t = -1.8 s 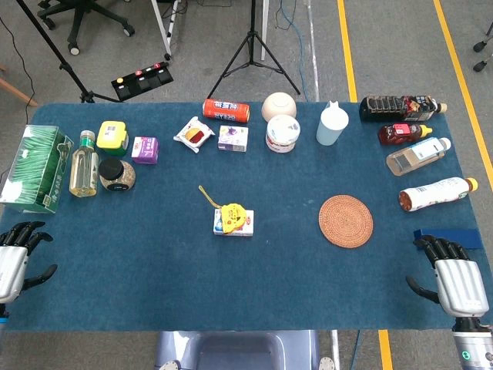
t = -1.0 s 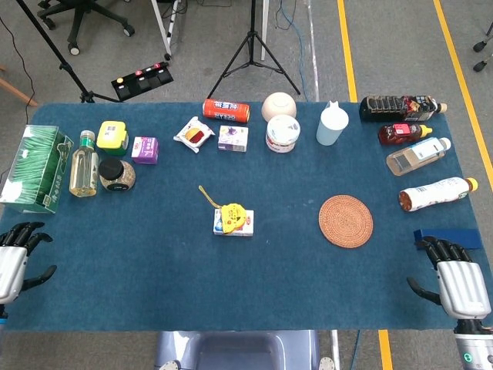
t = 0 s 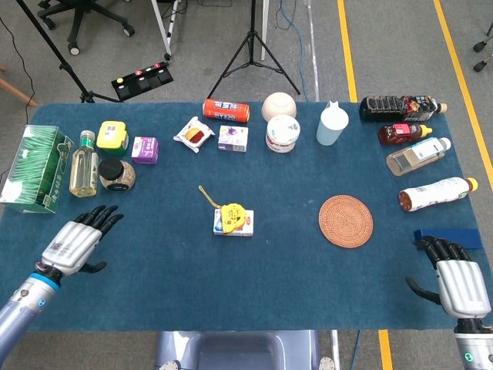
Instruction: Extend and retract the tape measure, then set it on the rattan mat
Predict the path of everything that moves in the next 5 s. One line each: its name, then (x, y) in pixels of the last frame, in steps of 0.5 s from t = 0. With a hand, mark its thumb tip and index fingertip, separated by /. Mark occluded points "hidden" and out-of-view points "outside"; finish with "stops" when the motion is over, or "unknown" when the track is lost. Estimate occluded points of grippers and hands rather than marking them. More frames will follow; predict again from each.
yellow tape measure: (233, 217) (233, 217) (233, 217) (233, 217) (235, 217) (240, 217) (243, 220) stops
left robot hand: (106, 264)/(122, 216) (139, 258)/(164, 215) (169, 255)/(196, 214) (188, 249)/(213, 208) (198, 247)/(222, 207) (207, 244)/(232, 206) (214, 245)/(241, 207) (217, 243)/(245, 204) (204, 236)/(230, 194) (169, 236)/(191, 190) (151, 234)/(172, 186)
right robot hand: (407, 278)/(414, 243) (403, 277)/(410, 242) (404, 276)/(411, 241) (407, 276)/(414, 241) (411, 277)/(421, 243) (415, 279)/(424, 244) (417, 280)/(426, 245) (417, 279)/(426, 245) (407, 275)/(414, 238) (372, 269)/(372, 222) (314, 264)/(305, 213)

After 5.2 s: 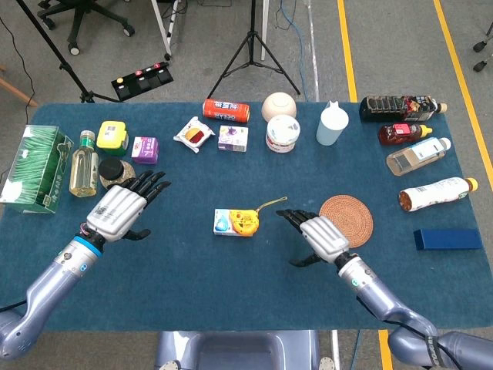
yellow tape measure: (245, 222) (245, 222) (245, 222) (245, 222) (245, 222) (245, 222) (244, 222) (244, 222) (244, 227) (243, 234) (246, 233)
left robot hand: (149, 231)/(170, 183) (150, 231)/(171, 184) (149, 232)/(170, 185) (145, 232)/(164, 185) (143, 232)/(162, 185) (142, 232)/(160, 185) (140, 233)/(157, 186) (142, 235)/(159, 190) (157, 238)/(175, 200) (183, 243)/(201, 213) (202, 243)/(219, 215)
right robot hand: (290, 262)/(277, 212) (273, 248)/(267, 197) (253, 247)/(248, 198) (244, 241)/(242, 199) (243, 238)/(243, 202) (242, 239)/(244, 206) (241, 238)/(245, 207) (241, 238)/(245, 208) (242, 243)/(245, 213) (243, 252)/(244, 220) (244, 251)/(246, 218)

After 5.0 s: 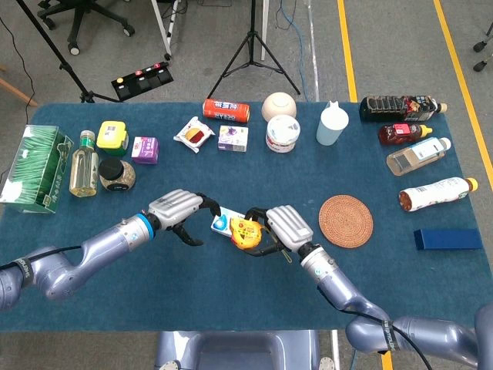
yellow tape measure: (246, 233) (246, 233) (246, 232) (246, 232) (246, 230) (247, 228) (247, 226) (248, 225) (248, 224) (249, 223) (252, 223)
left robot hand: (202, 243)/(219, 215) (213, 239)/(230, 210) (221, 240)/(238, 211) (225, 240)/(241, 212) (227, 240)/(242, 213) (224, 237)/(237, 211) (223, 235)/(235, 210) (221, 230)/(232, 210) (220, 224)/(221, 216) (220, 218)/(219, 214) (216, 216)/(215, 211)
right robot hand: (244, 251)/(246, 218) (245, 251)/(246, 218) (245, 249)/(247, 217) (245, 249)/(247, 216) (244, 247)/(246, 215) (245, 245)/(247, 213) (247, 243)/(249, 212) (249, 242)/(250, 210) (250, 241)/(251, 210) (250, 240)/(252, 209) (253, 240)/(256, 208)

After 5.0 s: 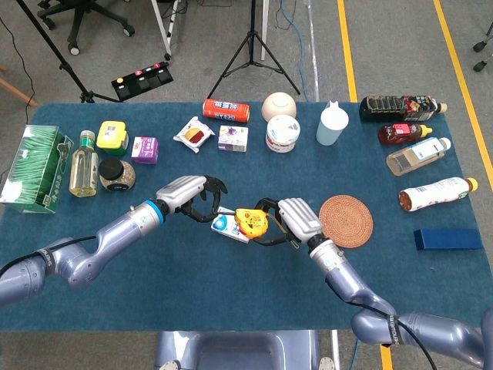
yellow tape measure: (252, 223) (257, 224) (264, 226) (271, 226) (273, 226) (264, 225) (253, 223) (248, 222) (249, 221) (262, 219) (286, 216)
left robot hand: (216, 216)/(215, 211) (191, 210)/(190, 206) (163, 206)/(161, 202) (139, 201)/(136, 197) (135, 200)/(132, 197) (156, 205)/(153, 201) (185, 211)/(182, 206) (208, 215)/(208, 207) (217, 217)/(226, 192) (198, 213)/(208, 166) (161, 213)/(169, 165)
right robot hand: (253, 240)/(256, 208) (259, 241)/(262, 210) (267, 243)/(270, 212) (274, 243)/(277, 211) (275, 243)/(278, 211) (267, 242)/(270, 211) (255, 241)/(257, 210) (250, 239)/(252, 208) (251, 237)/(254, 206) (264, 234)/(267, 204) (287, 230)/(292, 202)

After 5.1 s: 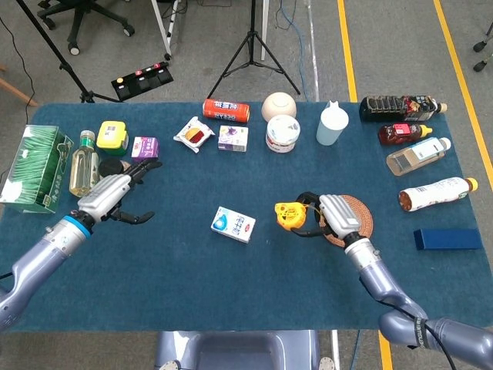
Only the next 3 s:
yellow tape measure: (291, 215) (317, 214) (320, 224) stops
left robot hand: (153, 214)/(162, 164) (139, 218)/(146, 168) (139, 220)/(146, 170) (125, 221)/(130, 182) (102, 223)/(104, 202) (81, 244)/(79, 230) (77, 251)/(75, 237)
right robot hand: (292, 230)/(297, 202) (317, 227)/(324, 200) (321, 231)/(326, 190) (338, 229)/(346, 197) (366, 228)/(378, 214) (391, 246)/(406, 236) (398, 253)/(414, 242)

